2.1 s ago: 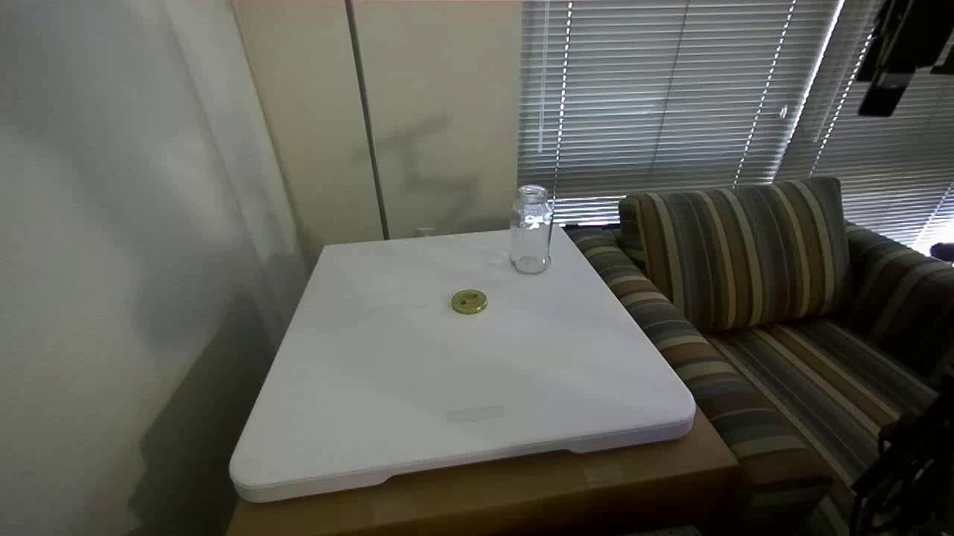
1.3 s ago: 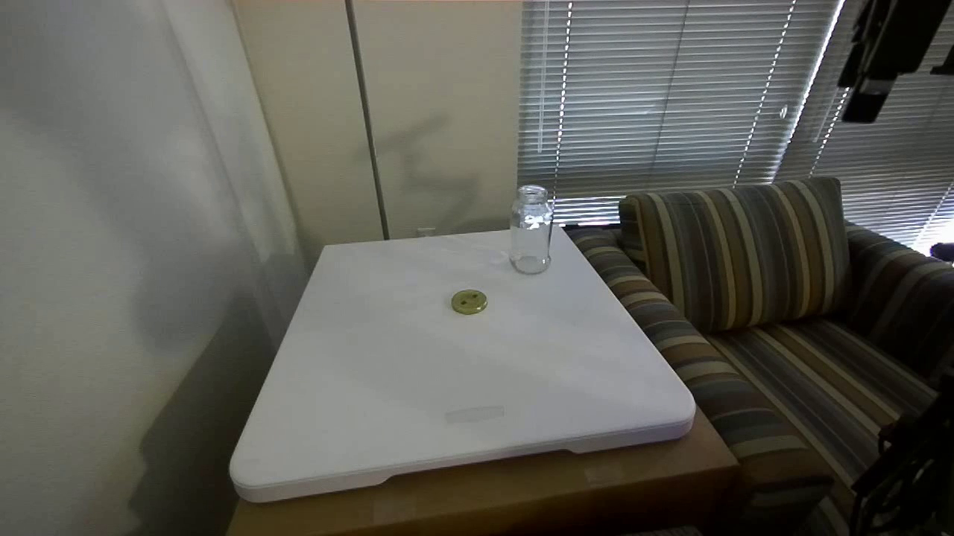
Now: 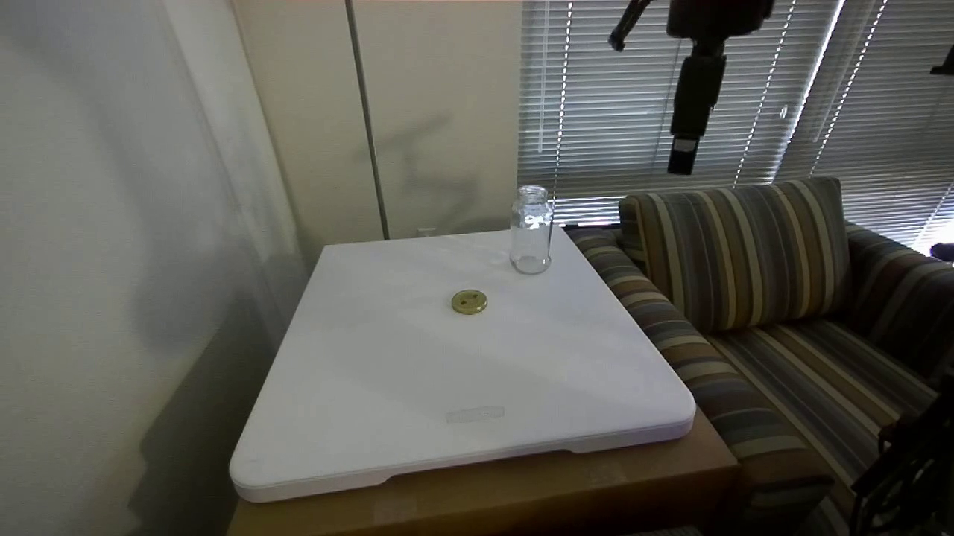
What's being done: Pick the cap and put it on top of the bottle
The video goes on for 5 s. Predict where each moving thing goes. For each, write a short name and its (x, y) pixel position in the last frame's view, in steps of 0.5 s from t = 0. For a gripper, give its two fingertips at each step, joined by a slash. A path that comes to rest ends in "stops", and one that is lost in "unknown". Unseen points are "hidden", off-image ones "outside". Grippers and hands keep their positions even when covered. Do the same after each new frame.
gripper: (689, 143)/(680, 171) (656, 170)/(641, 197) (649, 166)/(633, 192) (612, 174)/(595, 203) (556, 185)/(531, 210) (519, 194)/(490, 216) (513, 198)/(484, 220) (500, 227)/(472, 250) (499, 260)/(470, 284) (496, 261)/(466, 285) (491, 260)/(462, 283)

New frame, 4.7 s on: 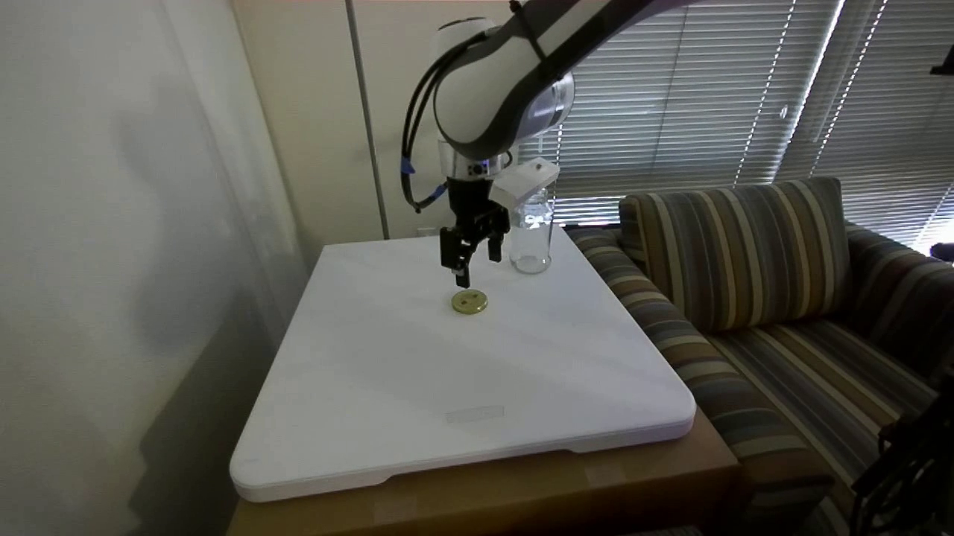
gold metal cap: (470, 302) (470, 302) (470, 302) (470, 302) (470, 302) (464, 295) (458, 287) (451, 277) (437, 238) (436, 201) (452, 181)
gripper: (495, 262)/(466, 285) (487, 262)/(458, 284) (485, 271)/(456, 294) (486, 286)/(457, 308) (485, 291)/(455, 312) (482, 296)/(457, 313) (479, 295)/(456, 311) (459, 271)/(439, 289) (445, 232)/(426, 249) (445, 197)/(425, 212) (464, 165)/(442, 177)

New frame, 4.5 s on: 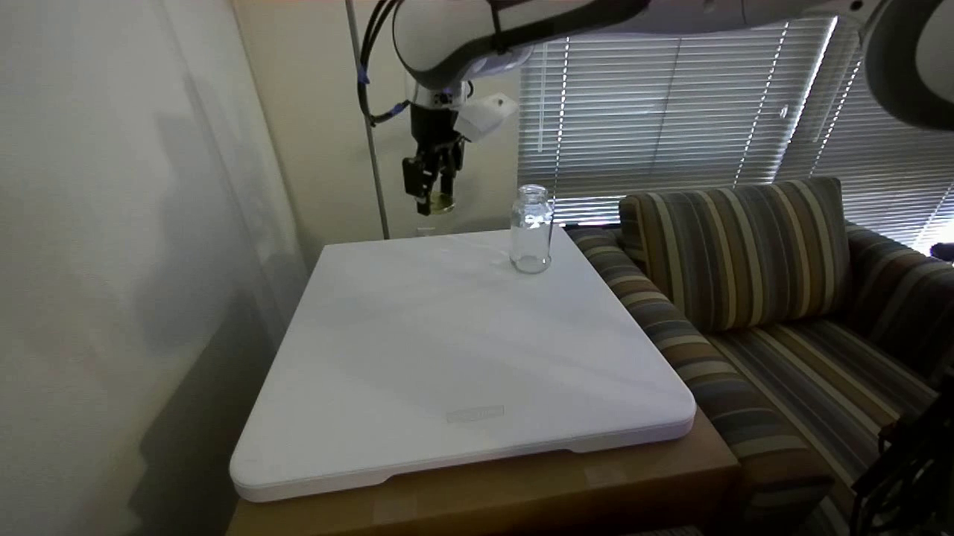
gold metal cap: (435, 203) (451, 182) (467, 162) (478, 149) (489, 149) (513, 151) (528, 172) (530, 182) stops
gripper: (445, 199)/(425, 215) (462, 166)/(440, 179) (488, 152)/(462, 161) (488, 149)/(463, 158) (502, 148)/(474, 156) (528, 149)/(498, 156) (545, 173)/(516, 181) (542, 182)/(513, 189) (546, 184)/(517, 192) stops

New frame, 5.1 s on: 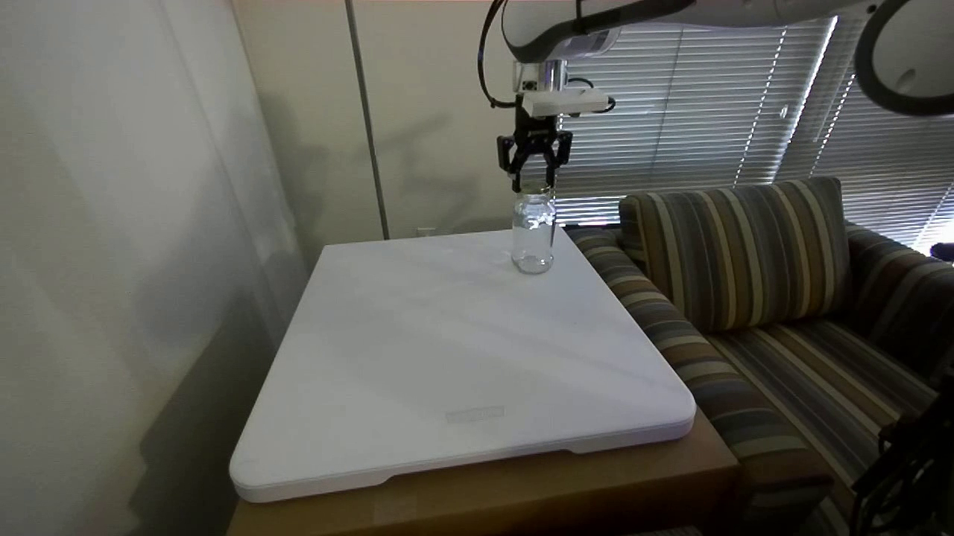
gold metal cap: (534, 188) (533, 188) (532, 188) (532, 188) (531, 188) (529, 188) (523, 189) (520, 188) (517, 188) (511, 187) (504, 187)
clear glass bottle: (534, 231) (533, 231) (532, 231) (532, 231) (530, 231) (527, 231) (523, 232) (520, 231) (517, 229) (511, 228) (504, 227)
gripper: (547, 188)/(518, 192) (548, 188)/(518, 192) (548, 189)/(518, 193) (546, 187)/(516, 190) (546, 187)/(516, 190) (543, 188)/(512, 191) (538, 189)/(508, 193) (534, 188)/(504, 192) (532, 188)/(502, 193) (527, 187)/(497, 191) (518, 185)/(488, 187)

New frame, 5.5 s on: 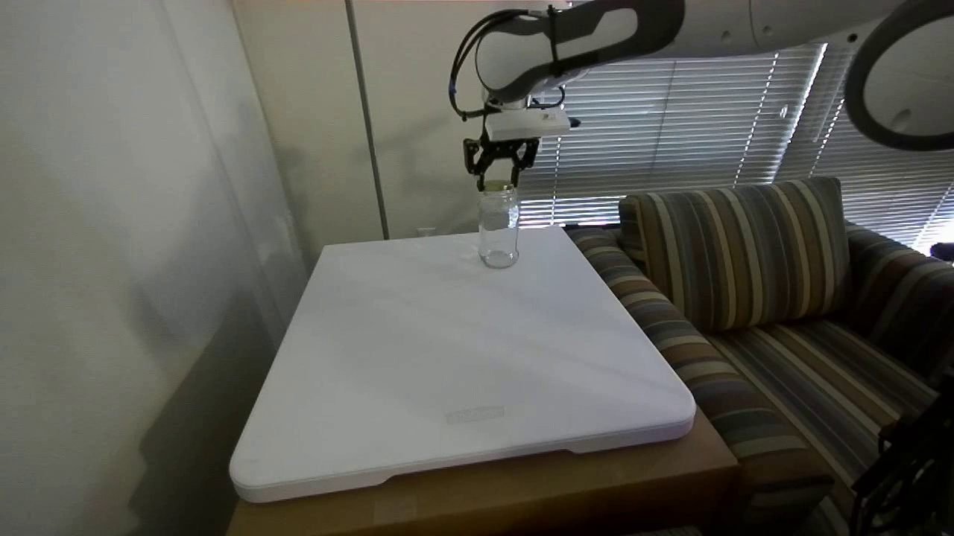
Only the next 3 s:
gripper: (512, 187)/(482, 190) (511, 185)/(482, 191) (511, 185)/(482, 191) (517, 189)/(479, 196) (519, 199)/(481, 207) (517, 193)/(479, 202) (510, 150)/(471, 157)

